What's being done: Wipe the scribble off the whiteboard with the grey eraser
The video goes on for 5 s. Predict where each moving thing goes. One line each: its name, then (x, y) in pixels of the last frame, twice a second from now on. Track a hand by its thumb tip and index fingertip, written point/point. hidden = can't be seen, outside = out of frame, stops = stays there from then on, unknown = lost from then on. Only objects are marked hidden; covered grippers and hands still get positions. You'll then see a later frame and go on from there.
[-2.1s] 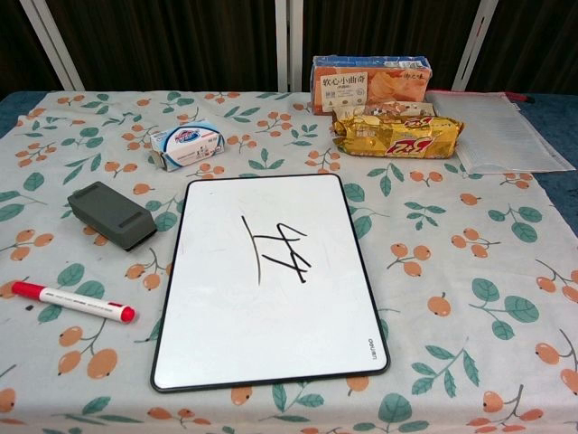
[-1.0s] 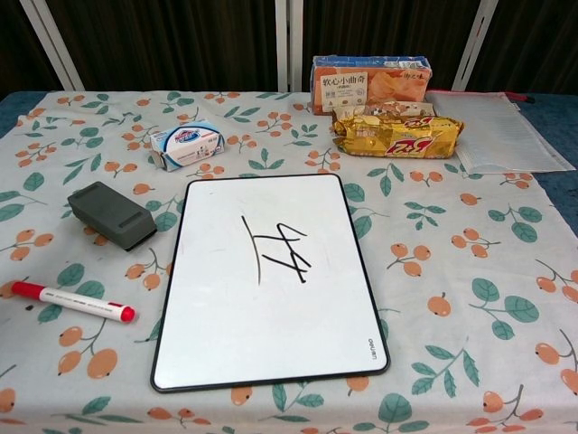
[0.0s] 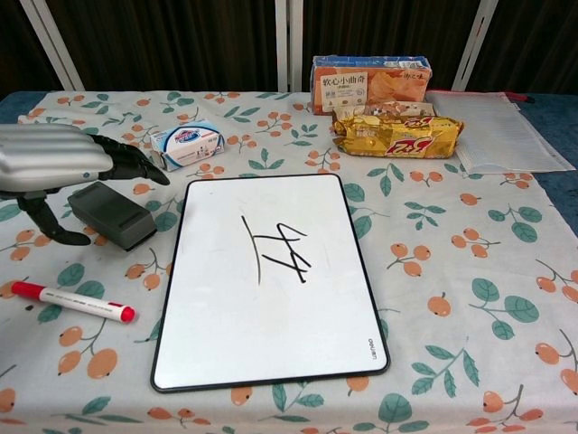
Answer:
grey eraser: (112, 215) (112, 215) (112, 215) (108, 217) (114, 215) (112, 186) (142, 203) (207, 239) (244, 264) (248, 252) (252, 219)
left robot hand: (89, 241)/(168, 183) (92, 239)/(152, 202) (94, 236)/(147, 205) (96, 231)/(134, 209) (103, 228)/(137, 207) (98, 200)/(134, 174) (131, 216)/(166, 186) (201, 254)/(232, 219) (242, 280)/(270, 244) (248, 267)/(273, 234) (254, 232)/(275, 202)

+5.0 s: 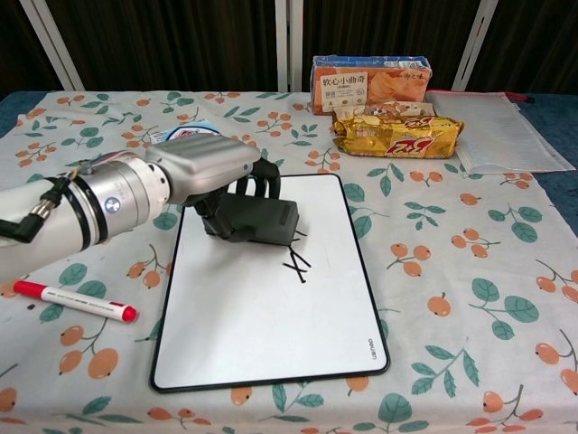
grey eraser: (252, 219) (260, 210) (273, 217) (283, 261) (278, 273) (286, 222) (270, 196) (265, 233) (215, 277) (112, 155) (70, 192)
left robot hand: (254, 232)/(275, 202) (264, 223)/(283, 192) (275, 231)/(295, 199) (284, 277)/(308, 243) (277, 290)/(305, 254) (290, 238)/(309, 204) (275, 210)/(292, 179) (268, 251)/(289, 215) (217, 299)/(246, 257) (107, 175)/(134, 134) (70, 210)/(93, 173)

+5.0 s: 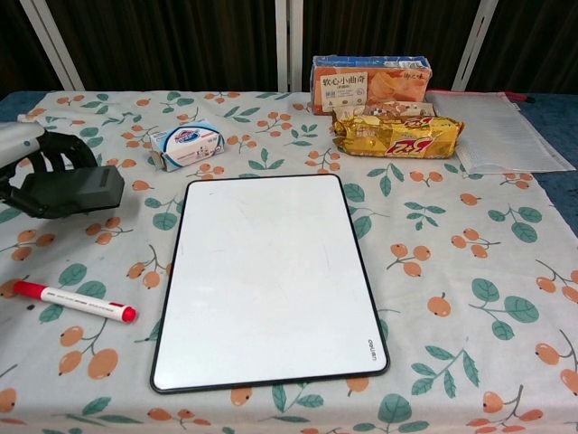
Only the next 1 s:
left robot hand: (70, 210)/(93, 173) (65, 213)/(94, 123) outside

